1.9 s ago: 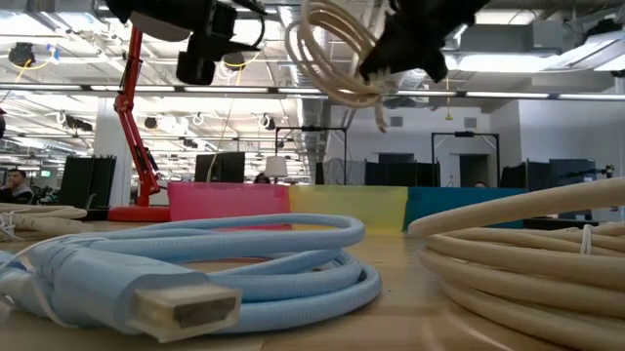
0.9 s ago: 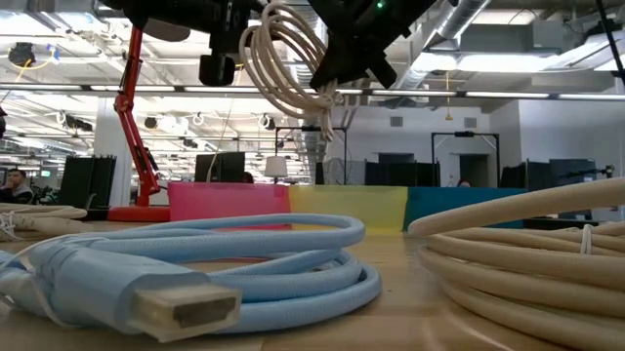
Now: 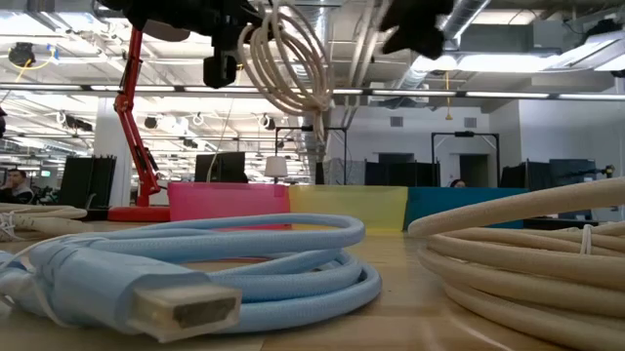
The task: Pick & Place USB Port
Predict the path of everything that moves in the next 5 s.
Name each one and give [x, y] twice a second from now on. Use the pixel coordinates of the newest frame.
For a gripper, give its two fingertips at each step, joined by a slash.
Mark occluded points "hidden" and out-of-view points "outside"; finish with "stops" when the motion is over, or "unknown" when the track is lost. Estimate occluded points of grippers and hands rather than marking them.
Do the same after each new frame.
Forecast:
cream coiled cable: [287, 62] [267, 92] [236, 142] [231, 177] hidden hidden hidden hidden hidden hidden hidden
robot's left gripper: [280, 33]/[280, 31] [258, 67]/[259, 66] [241, 115]/[242, 115] [239, 162]/[239, 162] [247, 164]/[252, 164] [273, 75]/[275, 67] outside outside outside [154, 72]/[154, 72] [117, 116]/[117, 116]
robot's right gripper: [384, 33]/[385, 52] [480, 46]/[482, 62] [535, 71]/[538, 79] [536, 69]/[539, 76] [536, 69]/[539, 76] [536, 69]/[537, 76] [524, 72]/[525, 77] [541, 60]/[540, 63] [550, 91]/[550, 91] [565, 92]/[565, 92] [564, 92]/[564, 92]

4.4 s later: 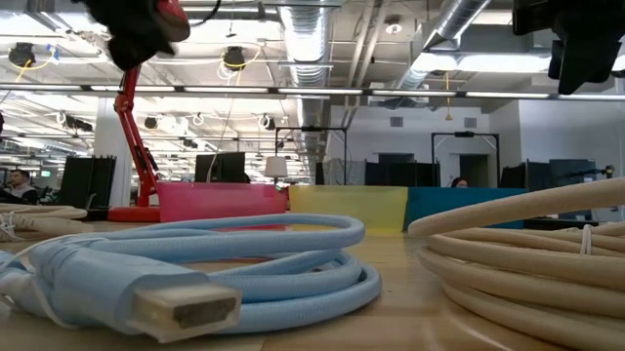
beige coiled cable: [35, 223] [35, 223] [35, 223] [35, 223] [35, 223] [31, 225] [20, 227] [14, 228] [25, 228] [44, 195] [193, 138]
robot's left gripper: [175, 54]/[175, 54] [123, 106]/[122, 105] [95, 148]/[92, 148] [95, 164]/[67, 165] [94, 177]/[62, 178] [95, 210]/[65, 214] [76, 215]/[41, 215] [46, 215]/[4, 210] [27, 238]/outside [54, 208]/[52, 208] [203, 134]/[202, 134]
robot's right gripper: [565, 92]/[565, 92] [564, 92]/[564, 92] [563, 92]/[563, 92] [559, 93]/[559, 93] [555, 95]/[555, 95] [555, 95]/[555, 95] [555, 95]/[555, 95] [551, 96]/[551, 96] [551, 96]/[551, 96] [545, 97]/[545, 97] [541, 97]/[541, 97]

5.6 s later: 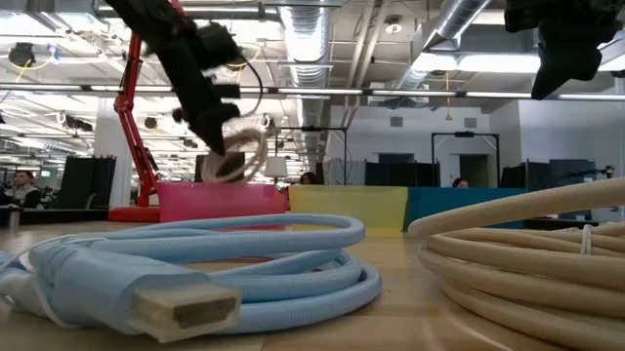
beige coiled cable: [234, 160] [234, 183] [235, 198] stops
robot's left gripper: [221, 152]/[222, 152] [226, 190]/[229, 191] [230, 149]/[235, 151] [243, 64]/[244, 63] [249, 25]/[249, 25] [246, 33]/[246, 32] [252, 16]/[252, 16] [224, 56]/[224, 56] [203, 125]/[205, 121] [186, 188]/[197, 176] [174, 239]/[186, 230]
robot's right gripper: [536, 98]/[536, 98] [536, 98]/[536, 98] [536, 98]/[536, 98] [536, 97]/[536, 97] [500, 61]/[500, 62] [489, 84]/[489, 84] [505, 117]/[505, 117] stops

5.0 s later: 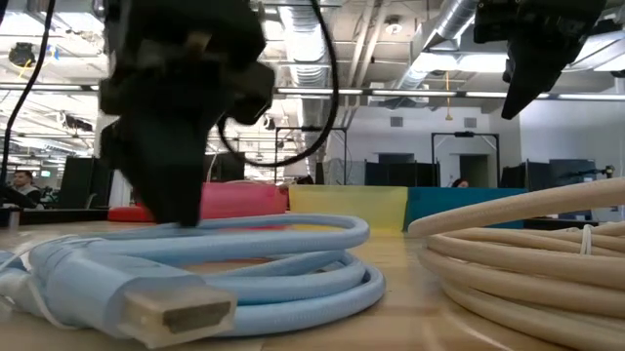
light blue coiled cable: [189, 278] [198, 263] [254, 230] [325, 150] [318, 78] [321, 76] [332, 122] [338, 166] [339, 190] [340, 210] [340, 210]
tan braided coiled cable: [535, 267] [535, 267] [545, 258] [558, 249] [557, 256] stops
robot's left gripper: [174, 239]/[186, 230] [163, 269]/[171, 265] [221, 236]/[223, 235] [282, 159]/[284, 157] [285, 62]/[286, 61] [291, 62]/[292, 61] [304, 112]/[305, 112] [314, 155]/[315, 155] [314, 166]/[319, 165] [322, 158]/[331, 155] [341, 73]/[341, 73]
robot's right gripper: [506, 117]/[506, 117] [506, 117]/[506, 117] [506, 117]/[506, 117] [506, 117]/[506, 117] [504, 117]/[504, 117] [500, 116]/[500, 116] [497, 114]/[497, 114] [497, 114]/[497, 114] [497, 114]/[497, 114] [497, 115]/[497, 115] [536, 113]/[536, 114]

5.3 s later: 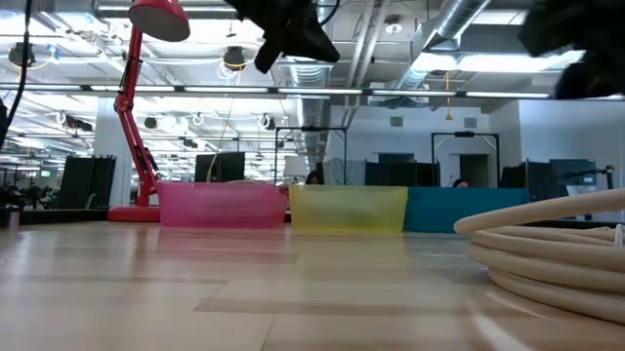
beige coiled cable: hidden hidden hidden hidden hidden hidden [585, 134] [491, 109] [397, 85] [366, 76] [360, 70]
robot's left gripper: [337, 58]/[337, 58] [337, 57]/[337, 57] [337, 58]/[337, 57] [337, 58]/[337, 57] [337, 58]/[337, 58] [337, 58]/[337, 58] [337, 63]/[342, 54] [339, 61]/[350, 37] [349, 40]/[359, 10] [346, 49]/[357, 21] [354, 56]/[357, 47]
robot's right gripper: outside outside outside outside outside outside outside [473, 105]/[473, 106] [400, 95]/[400, 95] [386, 73]/[386, 73] [387, 72]/[387, 73]

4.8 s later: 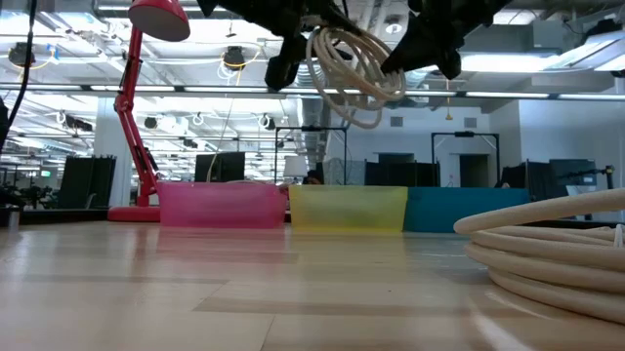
beige coiled cable: [355, 72] [333, 90] [293, 120] [253, 144] [227, 164] [221, 176] [221, 180] [222, 185] stops
robot's left gripper: [350, 59]/[359, 37] [344, 74]/[346, 70] [309, 115]/[312, 113] [256, 122]/[258, 121] [226, 151]/[228, 149] [212, 171]/[217, 167] [205, 160]/[215, 153] [197, 143]/[208, 132] [204, 66]/[204, 55] [182, 20]/[182, 19] outside
robot's right gripper: [384, 69]/[384, 69] [407, 84]/[408, 90] [500, 123]/[497, 129] [549, 124]/[544, 129] [547, 125]/[542, 130] [542, 126]/[538, 130] [542, 126]/[539, 130] [542, 126]/[539, 130] [521, 115]/[519, 121] [506, 106]/[503, 113] [495, 106]/[494, 112]

